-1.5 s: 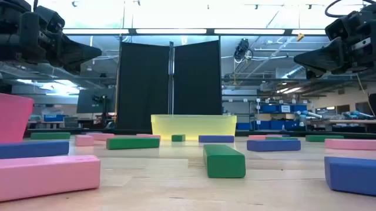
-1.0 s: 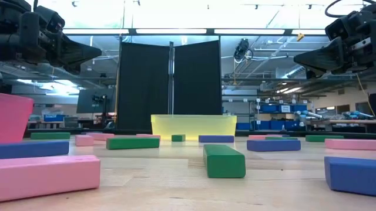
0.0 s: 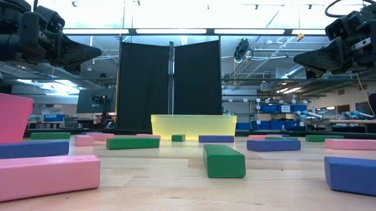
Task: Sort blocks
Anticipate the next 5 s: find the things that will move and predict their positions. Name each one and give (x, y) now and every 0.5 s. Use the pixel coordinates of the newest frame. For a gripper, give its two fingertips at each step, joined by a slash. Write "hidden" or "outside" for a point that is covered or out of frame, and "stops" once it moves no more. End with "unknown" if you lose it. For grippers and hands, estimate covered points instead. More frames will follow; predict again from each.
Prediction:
green block: (51, 137) (51, 137) (51, 137) (51, 137) (51, 137) (51, 137) (51, 137) (51, 137) (45, 137) (72, 122) (203, 54)
robot's left gripper: (103, 50)/(103, 50) (102, 32)/(102, 31) (98, 11)/(97, 10) (115, 45)/(115, 44) (87, 85)/(93, 86) (65, 104)/(68, 106) (61, 116)/(69, 120) (60, 130)/(68, 135) (61, 136)/(64, 138) (91, 115)/(94, 115) (211, 34)/(214, 28)
robot's right gripper: (295, 59)/(294, 60) (295, 59)/(294, 60) (292, 55)/(291, 55) (297, 14)/(296, 16) (294, 27)/(294, 28) (286, 31)/(286, 33) (276, 29)/(276, 30) (270, 31)/(270, 33) (270, 30)/(270, 32) (270, 30)/(270, 31) outside

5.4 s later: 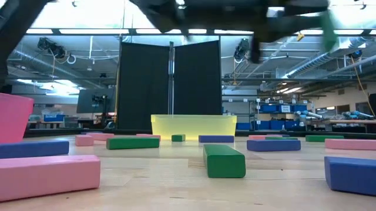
pink block: (265, 138) (265, 138) (265, 138) (265, 138) (265, 138) (265, 138) (265, 138) (206, 106) (132, 65) (59, 24) hidden
robot's left gripper: (326, 10)/outside outside outside outside (195, 2)/outside (160, 36)/(166, 28) (148, 28)/(154, 19) (139, 22)/(144, 11) (126, 22)/(131, 12) (121, 24)/(126, 14) (120, 23)/(125, 13)
robot's right gripper: outside outside outside outside (269, 80)/(268, 82) (270, 123)/(266, 121) (267, 144)/(263, 140) (265, 139)/(264, 138) (199, 78)/(200, 81) outside/(75, 11) outside

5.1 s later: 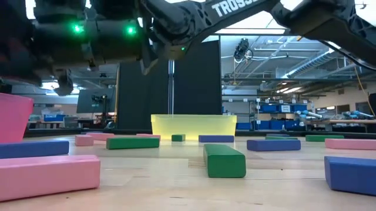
blue block: (92, 134) (92, 134) (92, 134) (92, 134) (95, 134) (126, 116) (167, 89) hidden hidden hidden hidden
robot's left gripper: (120, 23)/(125, 13) (118, 41)/(125, 33) (103, 103)/(113, 103) (90, 127)/(107, 129) (94, 137)/(102, 138) (128, 115)/(133, 114) (173, 98)/(177, 96) (179, 95)/(192, 90) (169, 64)/(180, 55) (151, 57)/(161, 47) (118, 85)/(127, 82)
robot's right gripper: outside (72, 19)/(90, 40) (201, 20)/(208, 31) (224, 17)/(228, 29) (227, 15)/(231, 25) (234, 15)/(239, 23) (237, 41)/(245, 46) (254, 83)/(266, 87) (269, 126)/(285, 125) (270, 139)/(282, 138) (279, 137)/(284, 136)

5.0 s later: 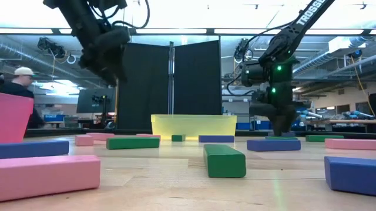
pink block: (100, 137) (100, 137) (100, 137) (100, 137) (98, 136) (94, 81) (11, 33) hidden hidden hidden hidden
green block: (133, 143) (133, 143) (133, 143) (133, 143) (133, 143) (133, 143) (133, 143) (133, 143) (133, 143) (133, 143) (139, 139)
robot's left gripper: (118, 85)/(127, 82) (101, 106)/(104, 108) (104, 109)/(100, 111) (106, 133)/(98, 138) (104, 139)/(102, 140) (114, 84)/(112, 84) outside outside outside outside (108, 13)/outside
robot's right gripper: (279, 137)/(284, 136) (227, 81)/(232, 84) (204, 82)/(218, 88) (205, 46)/(215, 56) (205, 45)/(214, 54) (199, 34)/(206, 45) (197, 11)/(199, 30) (151, 42)/(156, 59) (123, 119)/(132, 116) (147, 145)/(149, 143) (151, 142)/(152, 141)

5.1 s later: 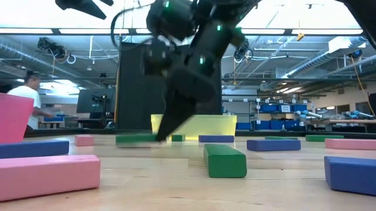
green block: (141, 138) (250, 52) (372, 13) hidden hidden hidden hidden hidden hidden hidden hidden
pink block: (148, 138) (148, 138) (148, 138) (148, 138) (147, 138) (130, 127) (59, 72) (2, 28) hidden hidden hidden
blue block: (274, 145) (274, 145) (274, 145) (274, 145) (274, 145) (274, 145) (274, 145) (274, 145) (274, 145) (272, 143) (263, 134)
robot's left gripper: (110, 18)/(117, 5) (123, 43)/(127, 38) (137, 87)/(133, 89) (154, 110)/(142, 115) (158, 130)/(146, 136) (148, 137)/(144, 138) (127, 60)/(122, 58) outside outside outside outside
robot's right gripper: (159, 134)/(159, 133) (255, 41)/(251, 46) outside outside outside outside outside (328, 27)/(312, 48) (285, 75)/(273, 83) (285, 149)/(267, 143) (274, 147)/(268, 145)

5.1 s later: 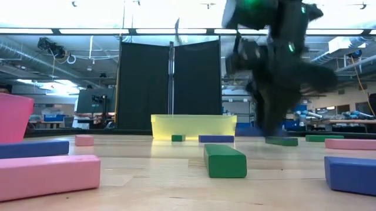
blue block: (261, 132) (210, 68) (207, 96) hidden hidden hidden hidden hidden hidden hidden hidden
blue block: (31, 150) (31, 150) (31, 150) (31, 150) (31, 150) (31, 150) (38, 147) (90, 126) (188, 90) (183, 113) hidden
robot's left gripper: outside (113, 10)/outside (121, 18)/outside (132, 36)/(138, 22) (122, 93)/(131, 89) (65, 125)/(66, 125) (49, 150)/(43, 156) (138, 108)/(138, 108) (193, 84)/(196, 85) (184, 95)/(194, 92) (177, 27)/(186, 16)
robot's right gripper: (266, 133)/(261, 132) (210, 71)/(213, 71) (198, 91)/(208, 94) (197, 37)/(205, 44) outside outside/(271, 2) outside outside outside (257, 29)/(261, 37) (262, 110)/(274, 109)

